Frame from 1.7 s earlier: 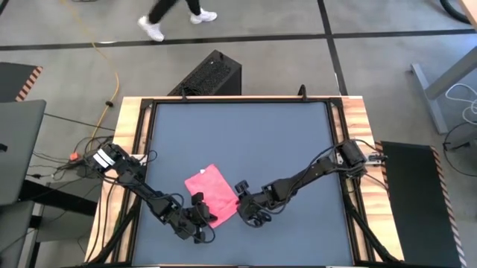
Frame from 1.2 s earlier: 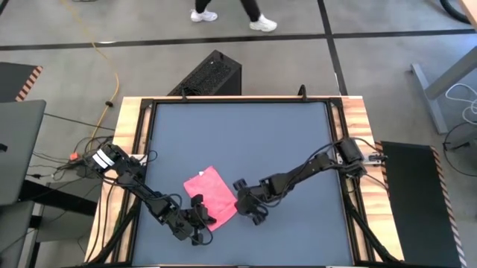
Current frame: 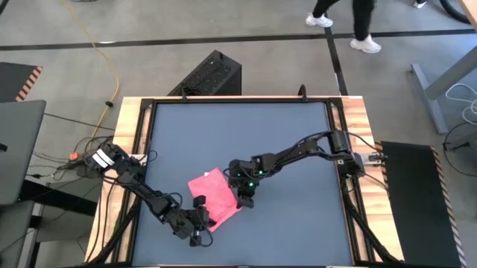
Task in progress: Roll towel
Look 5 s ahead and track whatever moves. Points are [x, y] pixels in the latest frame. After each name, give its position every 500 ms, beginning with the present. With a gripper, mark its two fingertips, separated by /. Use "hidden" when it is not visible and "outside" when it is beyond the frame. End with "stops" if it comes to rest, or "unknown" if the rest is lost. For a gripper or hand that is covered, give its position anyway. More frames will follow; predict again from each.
robot's left gripper: [213, 225]/[213, 225] [207, 214]/[207, 217] [216, 220]/[216, 224] [213, 218]/[212, 227] [212, 217]/[213, 224] [210, 224]/[210, 224] stops
robot's right gripper: [240, 207]/[240, 207] [242, 204]/[242, 204] [241, 204]/[241, 204] [241, 204]/[241, 203] [241, 203]/[241, 203] [238, 202]/[239, 201] [238, 203]/[240, 200] [237, 200]/[236, 195] [242, 220]/[240, 216] [235, 214]/[234, 212] [232, 207]/[231, 204]

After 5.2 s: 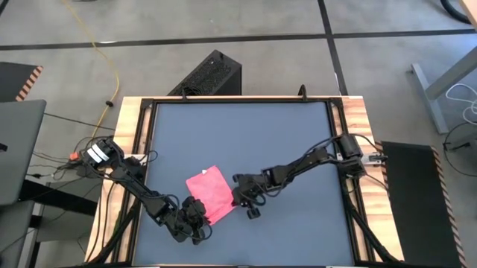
robot's left gripper: [210, 221]/[210, 221] [209, 222]/[210, 224] [199, 220]/[200, 226] [214, 217]/[214, 224] [215, 216]/[215, 226] [211, 216]/[211, 226] [208, 215]/[209, 218] [207, 218]/[207, 218] [205, 220]/[205, 220] stops

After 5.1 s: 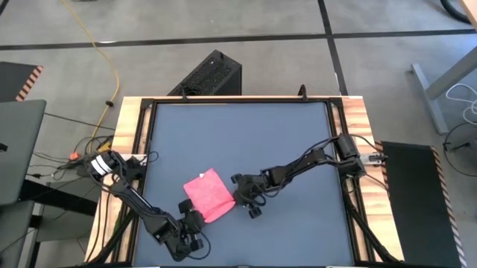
robot's left gripper: [206, 224]/[206, 224] [205, 227]/[205, 227] [205, 227]/[206, 230] [204, 221]/[204, 226] [216, 209]/[217, 214] [219, 206]/[220, 213] [217, 204]/[219, 216] [213, 205]/[215, 215] [213, 211]/[213, 214] [210, 219]/[210, 219] [208, 219]/[208, 219]
robot's right gripper: [232, 205]/[232, 204] [236, 208]/[236, 207] [238, 204]/[238, 204] [236, 203]/[236, 202] [235, 201]/[235, 200] [235, 201]/[235, 200] [235, 200]/[235, 199] [235, 200]/[235, 199] [234, 201]/[235, 199] [235, 201]/[235, 198] [219, 188]/[219, 185]

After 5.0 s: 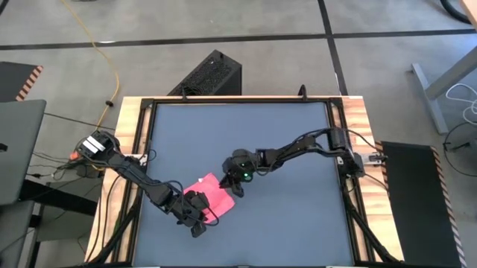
robot's left gripper: [208, 219]/[208, 219] [205, 219]/[205, 219] [202, 217]/[202, 217] [200, 216]/[200, 216] [200, 217]/[200, 217] [200, 218]/[200, 218] [199, 219]/[199, 219] [200, 218]/[200, 218] [201, 216]/[202, 219] [197, 212]/[198, 216] [198, 209]/[199, 214]
robot's right gripper: [219, 188]/[219, 185] [212, 188]/[212, 187] [213, 187]/[213, 185] [219, 188]/[219, 185] [231, 212]/[226, 203] [230, 212]/[226, 204] [228, 209]/[224, 201] [230, 212]/[226, 205] [228, 208]/[228, 207] [227, 207]/[227, 206] [228, 202]/[228, 202]

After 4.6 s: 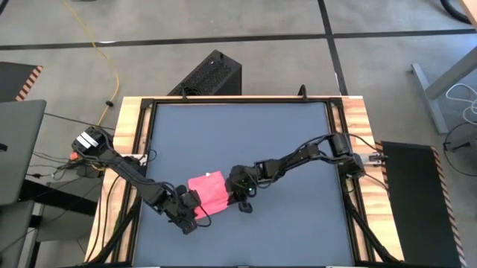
robot's right gripper: [227, 205]/[227, 204] [227, 201]/[227, 201] [227, 201]/[227, 201] [227, 199]/[227, 199] [226, 199]/[226, 198] [226, 198]/[226, 197] [226, 196]/[226, 195] [226, 197]/[227, 197] [226, 196]/[227, 196] [225, 196]/[227, 193] [222, 201]/[221, 194]

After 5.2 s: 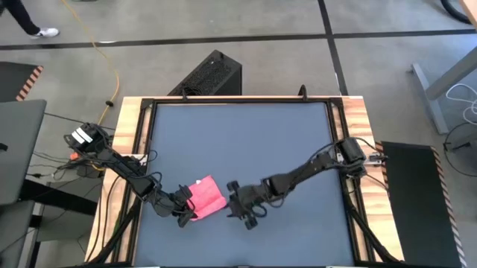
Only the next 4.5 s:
robot's right gripper: [226, 215]/[223, 207] [224, 208]/[221, 201] [221, 206]/[218, 199] [220, 205]/[219, 204] [226, 208]/[225, 207] [226, 207]/[226, 206] [225, 207]/[225, 205] [223, 206]/[225, 202] [226, 199]/[227, 193] [228, 210]/[225, 201]

